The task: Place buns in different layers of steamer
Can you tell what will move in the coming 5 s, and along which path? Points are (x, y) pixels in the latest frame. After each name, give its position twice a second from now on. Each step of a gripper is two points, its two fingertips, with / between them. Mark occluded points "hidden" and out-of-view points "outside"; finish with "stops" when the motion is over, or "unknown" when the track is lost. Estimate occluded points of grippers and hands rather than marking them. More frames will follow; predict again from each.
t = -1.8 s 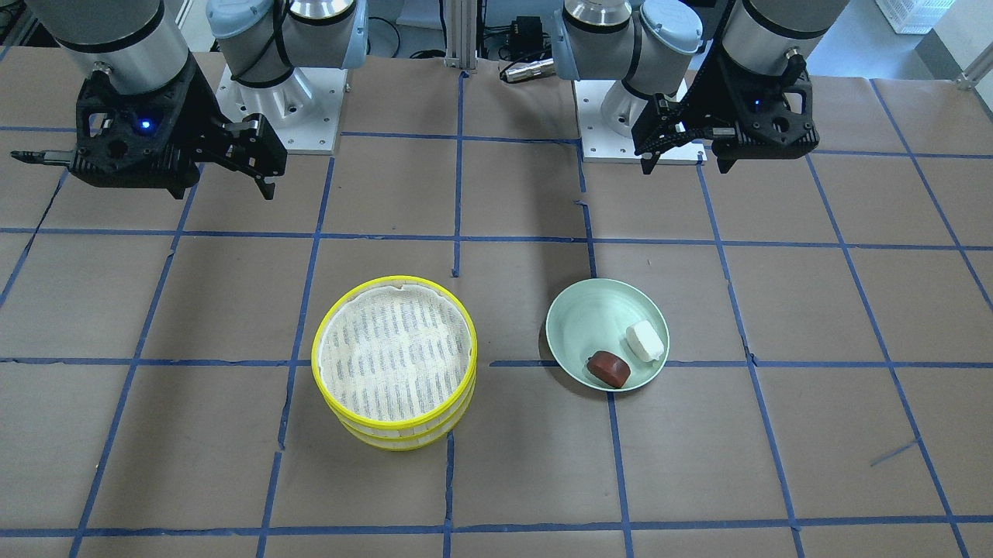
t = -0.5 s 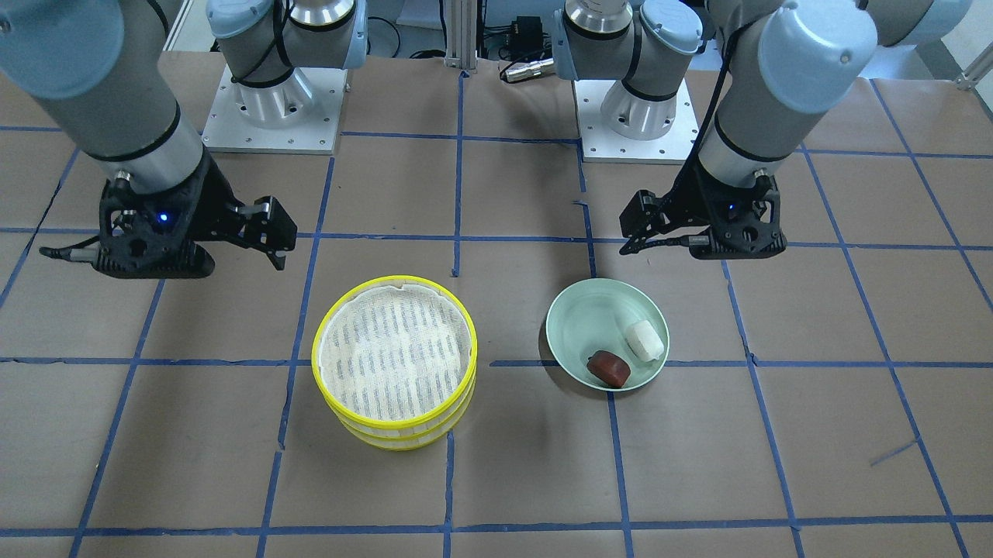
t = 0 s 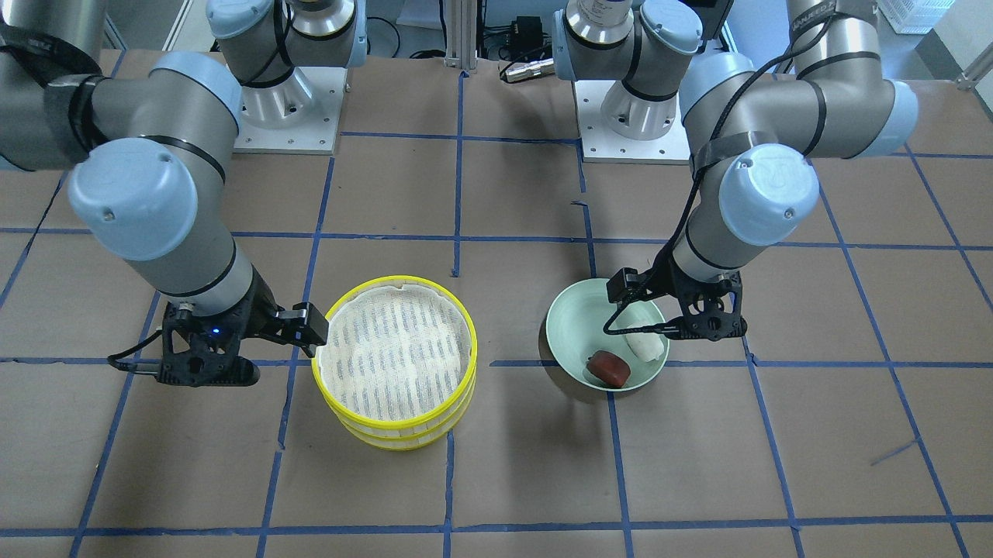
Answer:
yellow-rimmed steamer layer: (394, 357) (394, 357) (393, 356) (386, 349) (378, 342) (347, 340) (278, 346) (209, 352) (192, 354) (199, 354) (206, 355)
white bun: (644, 339) hidden hidden hidden hidden hidden hidden (455, 380) stops
robot's left gripper: (679, 301)/(621, 303) (669, 320)/(614, 322) (675, 330)/(621, 331) (672, 337)/(623, 338) (652, 339)/(640, 339) (661, 340)/(656, 340) (614, 334)/(610, 334) (486, 355)/(482, 356) (437, 371)/(428, 375) (462, 353)/(409, 372) (506, 359)/(446, 372)
robot's right gripper: (312, 347)/(242, 346) (342, 358)/(278, 355) (341, 359)/(292, 356) (323, 356)/(314, 355) (313, 346)/(307, 345) (268, 329)/(261, 329) (157, 332)/(150, 332) (106, 354)/(99, 354) (106, 355)/(99, 356) (107, 353)/(99, 354) (126, 352)/(119, 352)

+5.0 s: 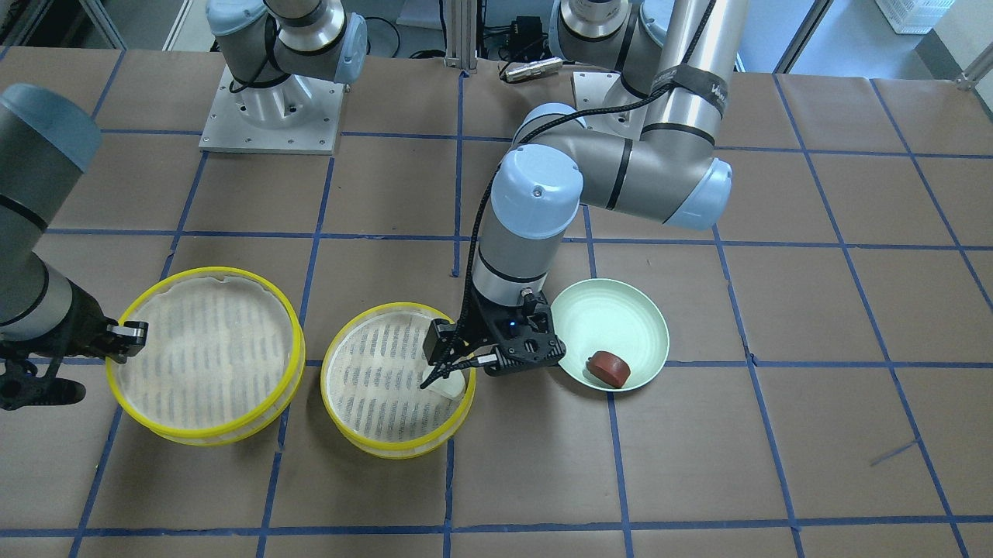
yellow-rimmed steamer layer: (206, 355) (272, 358) (338, 361) (387, 363) stops
brown bun: (608, 367) (608, 367) (608, 367) (608, 367) (608, 367) (607, 368) (606, 368) (587, 367) (511, 360) (449, 374) (411, 390)
robot's left gripper: (508, 359)/(448, 372) (607, 363)/(548, 369) (616, 360)/(560, 365) (638, 362)/(581, 365) (638, 362)/(584, 364) (622, 366)/(600, 367) (629, 363)/(620, 364) (598, 355)/(589, 357) (512, 349)/(504, 352) (451, 345)/(431, 355) (478, 341)/(418, 354)
robot's right gripper: (127, 353)/(120, 353) (218, 354)/(211, 354) (303, 344)/(297, 343) (312, 349)/(306, 347) (324, 347)/(319, 346) (326, 347)/(320, 346) (323, 345)/(317, 344) (327, 345)/(307, 341) (301, 321)/(232, 314) (261, 239)/(180, 235) (266, 219)/(184, 217)

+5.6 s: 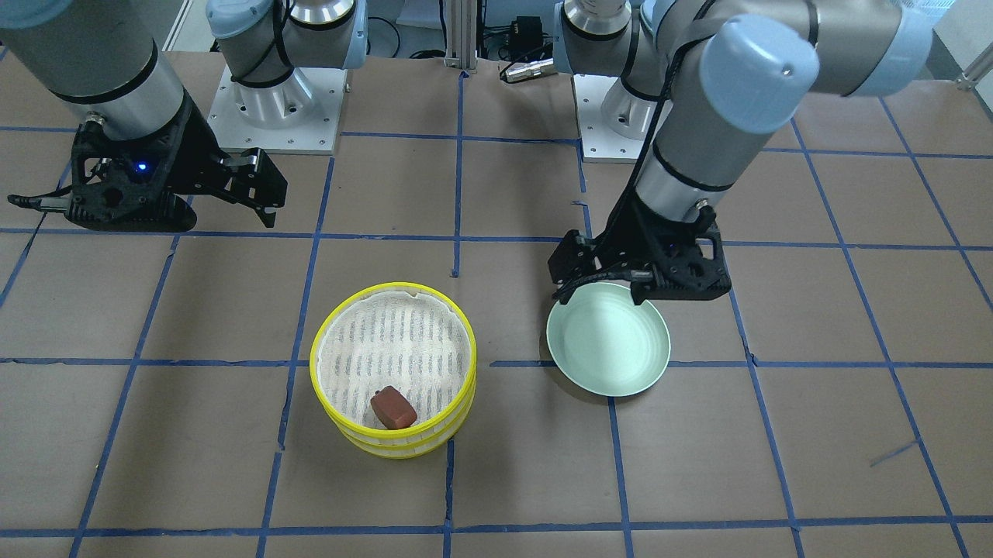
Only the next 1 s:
robot's left gripper: (624, 303)/(557, 302) (674, 214)/(605, 216) (682, 194)/(613, 196)

